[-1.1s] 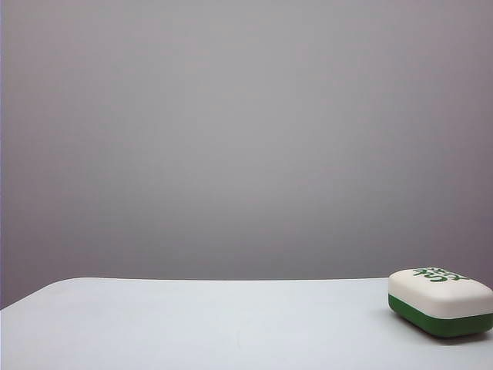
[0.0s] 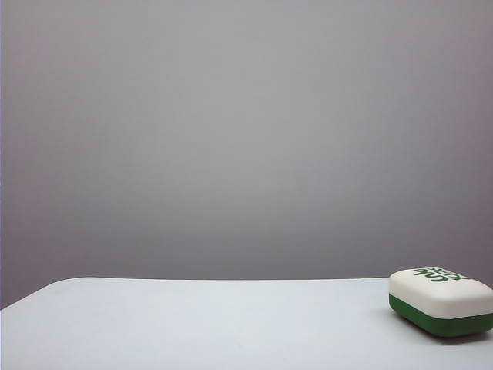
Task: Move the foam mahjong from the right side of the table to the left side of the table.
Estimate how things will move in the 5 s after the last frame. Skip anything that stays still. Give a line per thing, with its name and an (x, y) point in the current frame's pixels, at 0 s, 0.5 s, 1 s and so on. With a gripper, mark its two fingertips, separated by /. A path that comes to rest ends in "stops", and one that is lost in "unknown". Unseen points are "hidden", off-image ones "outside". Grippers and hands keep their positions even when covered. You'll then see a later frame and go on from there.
white and green foam mahjong tile: (441, 301) (441, 301) (441, 301) (441, 301) (407, 303) (328, 304) (221, 310) (144, 317) (86, 319) (55, 321) (52, 327)
left gripper: outside outside (45, 16)/(42, 22) (77, 35)/(74, 41) (92, 50)/(88, 56) (85, 60)/(81, 66) (60, 64)/(54, 70) (30, 50)/(24, 56) (15, 38)/(8, 45) outside outside
right gripper: outside outside outside outside (439, 295)/(444, 298) (364, 298)/(369, 301) (258, 296)/(263, 299) (184, 304)/(189, 308) (130, 302)/(134, 305) (118, 281)/(122, 284) (150, 263)/(154, 266)

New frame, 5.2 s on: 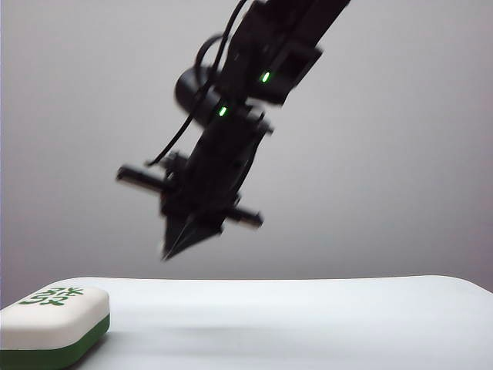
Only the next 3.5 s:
right gripper: (161, 257)/(165, 260) (222, 142)/(225, 144) outside outside outside outside outside outside

